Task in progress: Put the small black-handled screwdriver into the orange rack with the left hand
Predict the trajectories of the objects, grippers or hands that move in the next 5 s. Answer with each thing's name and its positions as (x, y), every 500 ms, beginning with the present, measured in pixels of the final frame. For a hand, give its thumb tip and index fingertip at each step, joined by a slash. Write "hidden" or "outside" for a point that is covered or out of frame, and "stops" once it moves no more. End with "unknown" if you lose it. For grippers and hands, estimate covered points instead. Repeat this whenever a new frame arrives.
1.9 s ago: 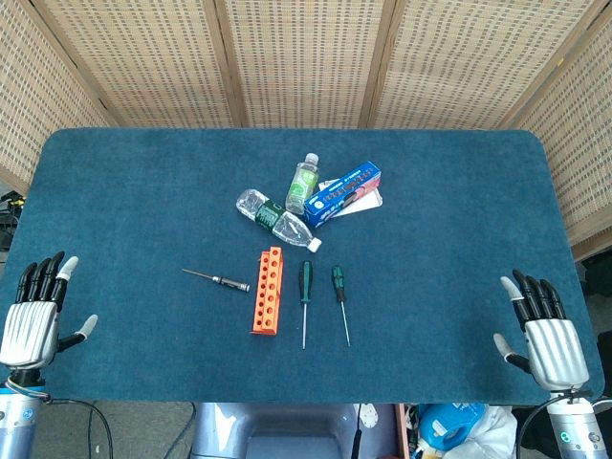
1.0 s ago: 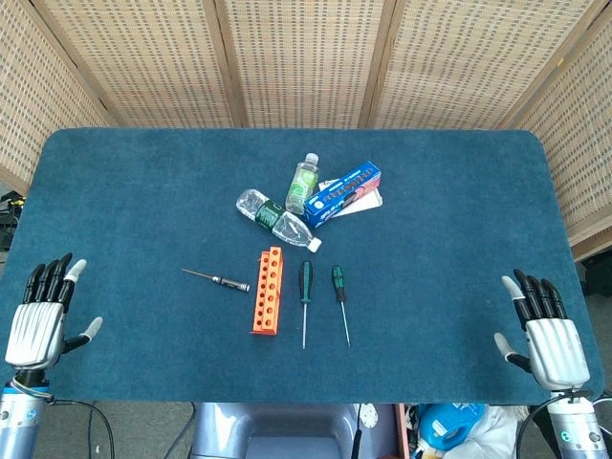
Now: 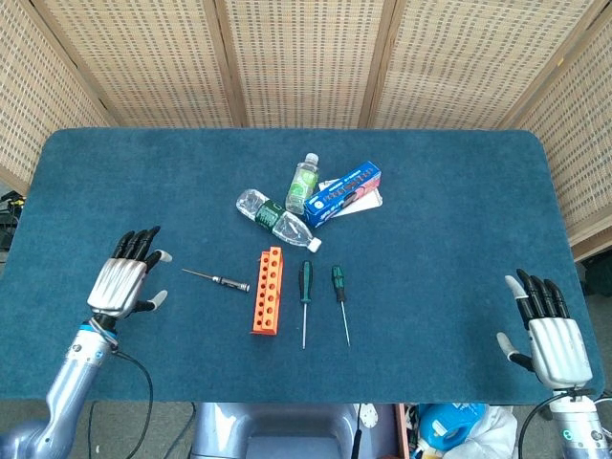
small black-handled screwdriver: (223, 281) (223, 281) (223, 281) (223, 281) (223, 281) (223, 281) (221, 269) (216, 253) (242, 253) (272, 266) (273, 266)
left robot hand: (164, 293)/(170, 258) (208, 288)/(213, 264) (225, 294)/(229, 273) (234, 294)/(238, 275) (240, 292)/(243, 278) (243, 290)/(243, 280) (230, 276)/(228, 267) (218, 259)/(213, 249) (244, 259)/(238, 249) (274, 273)/(266, 262) (275, 274)/(266, 263)
right robot hand: (499, 335)/(507, 277) (504, 333)/(513, 275) (507, 333)/(517, 274) (509, 332)/(521, 274) (509, 332)/(522, 273) (509, 333)/(522, 274) (508, 333)/(520, 275) (505, 334)/(515, 276) stops

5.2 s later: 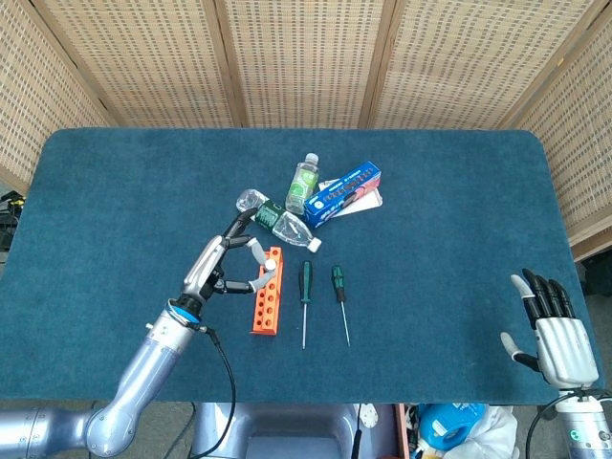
left robot hand: (273, 273)/(264, 262) (273, 273)/(264, 263) (275, 273)/(265, 262) (275, 272)/(266, 262) (276, 272)/(268, 263) (278, 273)/(271, 264) (280, 274)/(272, 265) (280, 275)/(272, 266) (277, 279)/(270, 270) stops

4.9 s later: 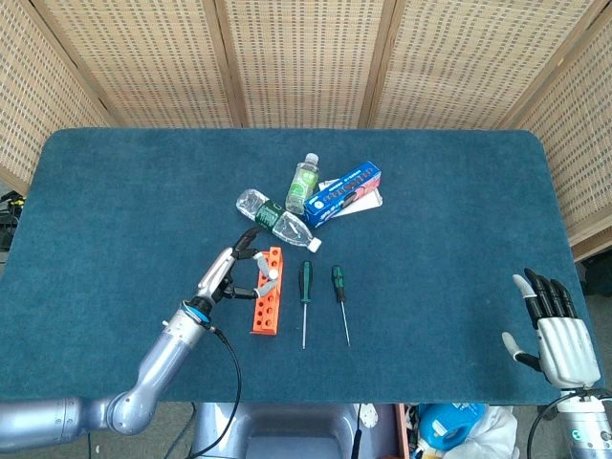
left robot hand: (275, 282)/(268, 273) (275, 284)/(267, 276) (276, 285)/(268, 277) (277, 286)/(269, 278) (273, 286)/(266, 279) (269, 284)/(262, 278) (272, 286)/(266, 278) (274, 289)/(273, 264) (252, 292)/(253, 251) (182, 302)/(182, 254) (124, 321)/(122, 270)

